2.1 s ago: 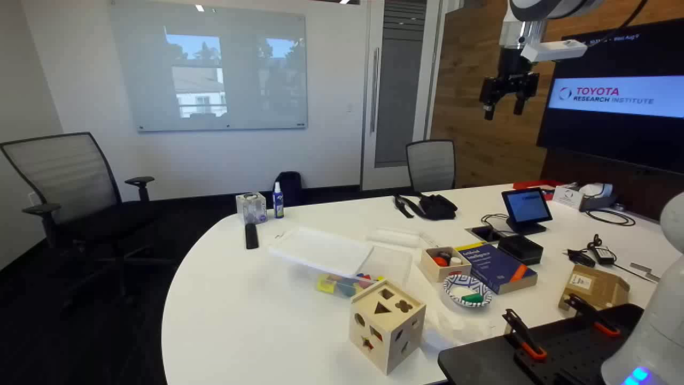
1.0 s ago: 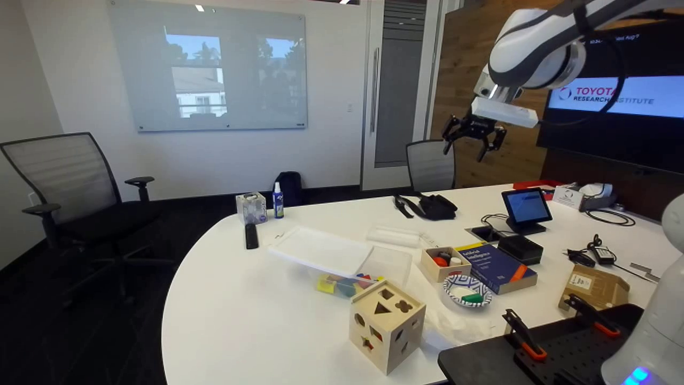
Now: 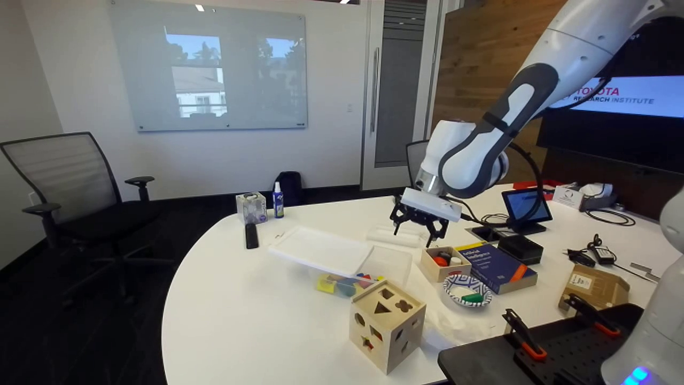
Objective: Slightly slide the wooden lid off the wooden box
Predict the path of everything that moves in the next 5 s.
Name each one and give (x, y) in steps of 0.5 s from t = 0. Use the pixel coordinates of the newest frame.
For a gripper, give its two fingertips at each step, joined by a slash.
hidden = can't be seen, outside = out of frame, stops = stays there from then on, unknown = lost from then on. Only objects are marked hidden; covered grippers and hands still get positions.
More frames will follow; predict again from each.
gripper: (425, 244)/(396, 232) (405, 269)/(377, 256) (404, 268)/(376, 255) (406, 280)/(377, 266) (413, 298)/(384, 279) (412, 299)/(385, 279) (407, 299)/(381, 280) (405, 302)/(379, 282) (404, 302)/(379, 283) (401, 306)/(376, 286) (399, 309)/(373, 288)

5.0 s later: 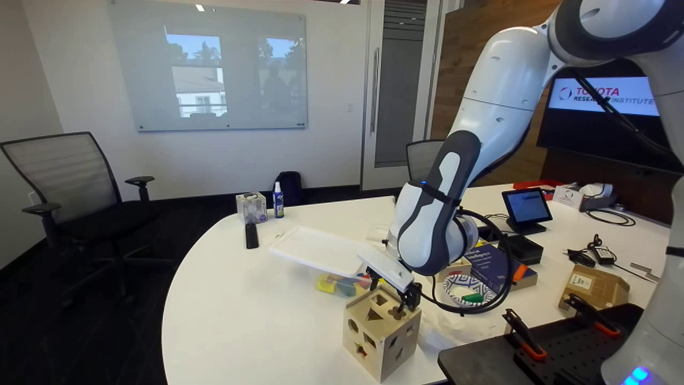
wooden lid with shape cutouts: (381, 312) (376, 312) (373, 312) (370, 312) (366, 315) (363, 317) (360, 319) (356, 322) (352, 325) (348, 327) (345, 328)
wooden shape sorter box: (382, 333) (378, 334) (375, 333) (373, 333) (373, 333) (373, 333) (371, 333) (367, 334) (364, 336) stops
gripper: (399, 309)/(373, 288) (395, 311)/(369, 289) (390, 313)/(366, 290) (384, 311)/(360, 287) (379, 313)/(354, 289) (376, 316)/(352, 292) (373, 320)/(348, 296) (367, 321)/(342, 298) (363, 325)/(337, 302) (358, 328)/(331, 305) (355, 326)/(327, 303)

